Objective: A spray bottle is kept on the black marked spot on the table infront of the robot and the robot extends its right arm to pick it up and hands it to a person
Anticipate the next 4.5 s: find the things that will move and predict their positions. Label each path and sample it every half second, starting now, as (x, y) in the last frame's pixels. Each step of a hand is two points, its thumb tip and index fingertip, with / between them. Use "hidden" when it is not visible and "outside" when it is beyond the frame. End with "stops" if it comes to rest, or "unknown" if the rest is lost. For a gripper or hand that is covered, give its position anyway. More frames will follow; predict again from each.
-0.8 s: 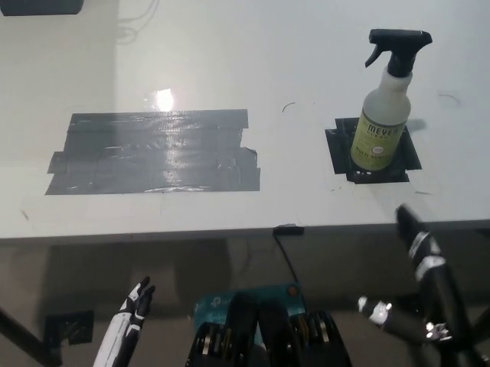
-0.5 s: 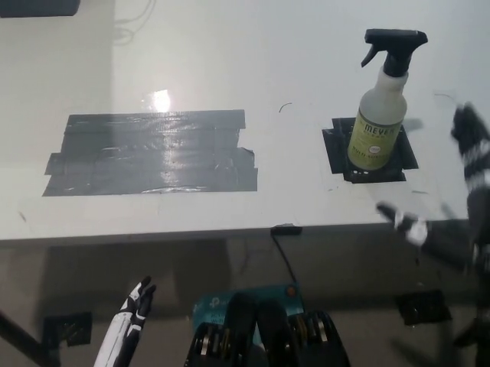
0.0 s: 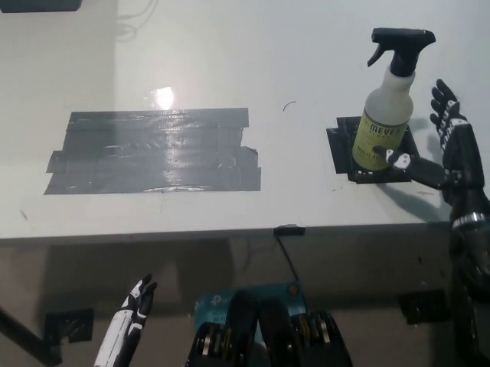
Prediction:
spray bottle with green label: (385, 106) (385, 106) (384, 104) (385, 99) (383, 80) (313, 64) (281, 91) (268, 31) hidden hidden
left robot hand: (155, 284)/(150, 275) (156, 284)/(151, 275) (157, 284)/(150, 275) (157, 284)/(150, 274) (156, 281)/(150, 271) (157, 275)/(150, 266) (158, 272)/(151, 260) (163, 270)/(155, 257) stops
right robot hand: (374, 148)/(439, 80) (360, 152)/(417, 90) (355, 148)/(403, 94) (353, 139)/(395, 96) (347, 114)/(389, 87) (278, 104)/(324, 71) (251, 132)/(292, 94) (251, 128)/(294, 89) (272, 139)/(314, 69) (342, 258)/(379, 173)
human hand: outside outside outside outside outside (300, 6)/(331, 21) (272, 31)/(298, 52) outside outside outside

